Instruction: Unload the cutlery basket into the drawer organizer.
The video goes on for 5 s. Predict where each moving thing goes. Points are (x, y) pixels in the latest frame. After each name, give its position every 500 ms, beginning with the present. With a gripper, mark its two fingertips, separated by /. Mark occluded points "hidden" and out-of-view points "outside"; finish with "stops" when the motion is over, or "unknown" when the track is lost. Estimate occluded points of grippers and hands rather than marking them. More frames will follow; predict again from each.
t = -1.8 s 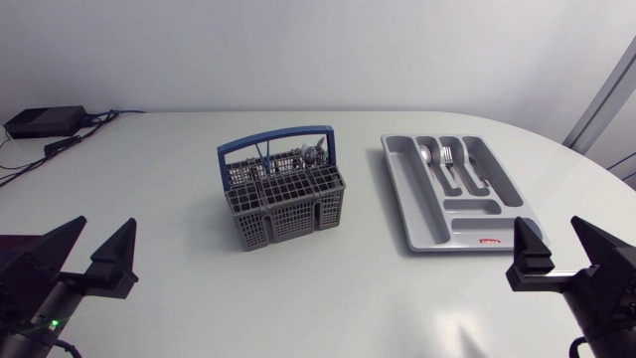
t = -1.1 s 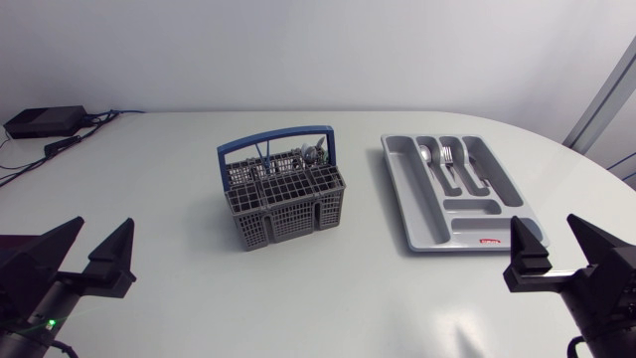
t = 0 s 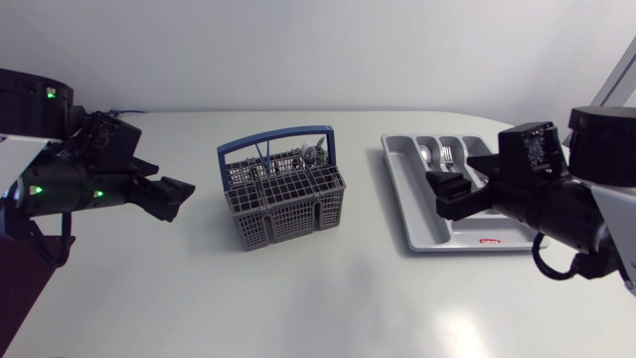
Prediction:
gray cutlery basket with blue handle: (283, 192) (283, 192) (283, 192) (283, 192) (286, 207) (292, 221) (300, 228) (299, 227) (298, 226) (305, 223) (306, 219)
small metal spoon: (318, 159) (318, 159) (318, 159) (318, 159) (293, 165) (273, 175) (266, 184) (264, 184) (259, 186) (255, 191) (255, 191)
white plastic spoon: (305, 167) (305, 167) (305, 167) (305, 167) (287, 176) (275, 187) (272, 197) stops
robot's left gripper: (162, 177)/(199, 199) (195, 187)/(218, 215) (198, 161)/(207, 171) (220, 160)/(224, 165) (240, 187)/(242, 194) (292, 234)/(294, 245) (228, 250)/(229, 262) (251, 302)/(249, 316) (259, 293)/(259, 305) (290, 287)/(290, 299) (247, 235)/(249, 246)
robot's right gripper: (423, 177)/(466, 163) (385, 198)/(413, 171) (365, 195)/(368, 192) (341, 201)/(342, 201) (336, 197)/(336, 197) (333, 179)/(333, 179) (354, 178)/(354, 178) (337, 184)/(337, 184) (308, 164)/(308, 164) (361, 184)/(361, 184) (372, 236)/(372, 236)

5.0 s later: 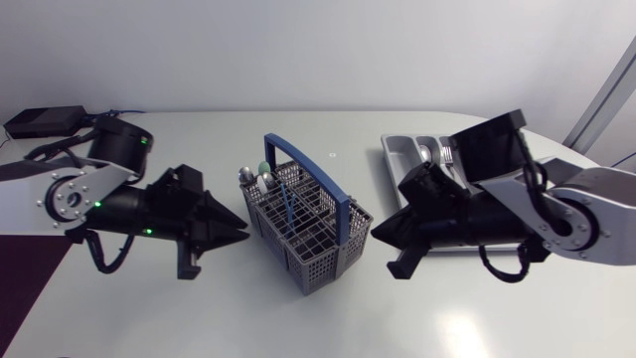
gray cutlery basket with blue handle: (306, 219) (303, 217) (296, 212) (289, 208) stops
small metal spoon: (255, 191) (253, 189) (244, 199) (234, 209) (233, 217) stops
white plastic spoon: (269, 199) (267, 197) (259, 201) (251, 206) stops
robot's left gripper: (247, 235)/(249, 246) (226, 202)/(229, 210) (235, 184)/(238, 190) (233, 201)/(236, 208) (231, 218)/(234, 226) (225, 201)/(229, 209) (188, 195)/(197, 209) (200, 191)/(216, 212) (210, 199)/(227, 211) (222, 211)/(232, 216) (231, 216)/(235, 218)
robot's right gripper: (372, 236)/(372, 236) (357, 239)/(357, 239) (348, 217)/(348, 217) (349, 207)/(349, 207) (346, 190)/(346, 190) (357, 195)/(357, 195) (385, 202)/(392, 196) (369, 214)/(396, 193) (368, 224)/(400, 199) (368, 224)/(400, 199) (371, 232)/(402, 207)

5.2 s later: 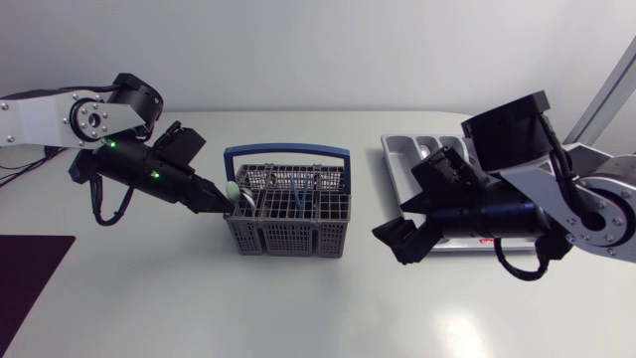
small metal spoon: (235, 219) (234, 215) (235, 219) (235, 219) (235, 219) (235, 219) (235, 219) (234, 216) (228, 213) (218, 207) (213, 196)
robot's left gripper: (232, 216)/(234, 217) (226, 204)/(227, 205) (217, 199)/(218, 199) (210, 197)/(215, 199) (209, 202)/(224, 208) (220, 207)/(230, 210) (227, 211)/(231, 213) (229, 208)/(230, 208) (222, 203)/(222, 203) (210, 197)/(210, 197) (204, 180)/(205, 180)
robot's right gripper: (372, 236)/(402, 211) (372, 238)/(402, 212) (371, 239)/(401, 211) (370, 243)/(399, 213) (367, 248)/(396, 217) (366, 249)/(395, 218) (366, 251)/(394, 219) (366, 254)/(395, 223) (367, 255)/(395, 224) (367, 258)/(395, 226) (363, 262)/(391, 229)

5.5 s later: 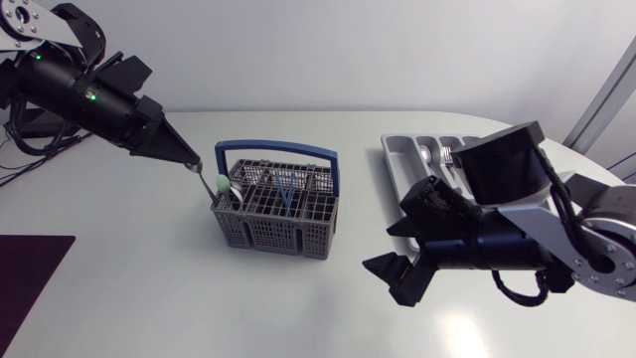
small metal spoon: (207, 185) (236, 167) (264, 148) (297, 163) (331, 178) (346, 184) (350, 185) (361, 188) (401, 196) (465, 208) (488, 229)
robot's left gripper: (198, 169)/(198, 168) (186, 141)/(187, 141) (248, 132)/(248, 132) (306, 155)/(306, 155) (330, 167)/(330, 167) (332, 169)/(333, 169) (335, 171)/(335, 171) (333, 168)/(336, 166) (280, 119)/(294, 105) (230, 170)/(250, 187) (217, 185)/(235, 208)
robot's right gripper: (362, 269)/(389, 234) (353, 260)/(381, 220) (333, 235)/(365, 186) (322, 209)/(352, 165) (329, 191)/(348, 163) (336, 186)/(345, 173) (336, 184)/(339, 181) (339, 185)/(339, 185) (376, 203)/(376, 203) (456, 209)/(456, 209) (480, 236)/(480, 236)

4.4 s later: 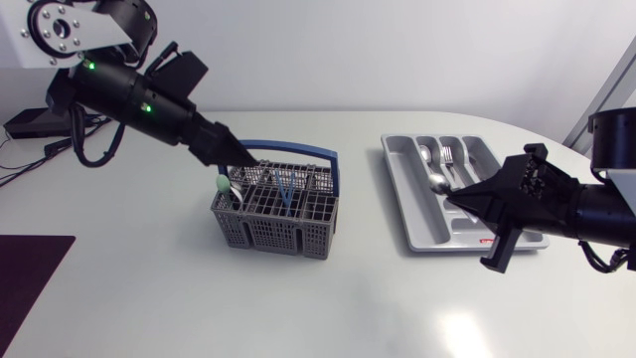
small metal spoon: (460, 203) (487, 230) (494, 226) (483, 241) stops
robot's left gripper: (236, 157)/(256, 171) (219, 181)/(237, 204) (209, 189)/(225, 217) (204, 195)/(217, 226) (196, 204)/(206, 240) (211, 180)/(210, 229) (228, 186)/(219, 230) (235, 190)/(228, 209) (235, 189)/(229, 199) (239, 188)/(235, 194) (237, 189)/(237, 190)
robot's right gripper: (445, 200)/(445, 200) (478, 234)/(478, 234) (488, 230)/(488, 230) (485, 233)/(484, 220) (484, 223)/(492, 182) (462, 248)/(471, 200) (447, 260)/(455, 211) (445, 266)/(453, 216) stops

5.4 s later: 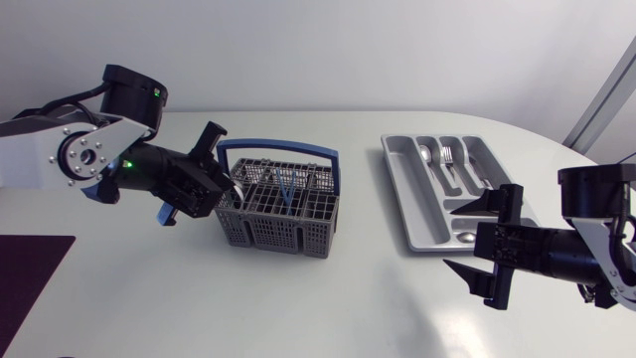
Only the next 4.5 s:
white plastic spoon: (241, 203) (238, 195) (240, 187) (245, 180) (250, 172) (321, 171) (361, 189) (372, 198) (376, 202) (375, 203)
robot's left gripper: (234, 191)/(234, 191) (226, 184)/(226, 184) (220, 162)/(220, 162) (208, 144)/(208, 144) (218, 153)/(218, 153) (284, 175)/(284, 175) (322, 188)/(322, 188) (331, 193)/(331, 193) stops
robot's right gripper: (443, 264)/(451, 215) (443, 269)/(451, 220) (445, 269)/(454, 219) (444, 271)/(454, 219) (420, 256)/(441, 202) (398, 223)/(434, 170) (370, 218)/(397, 174) (363, 209)/(378, 179) (360, 207)/(366, 191) (363, 197)/(365, 193)

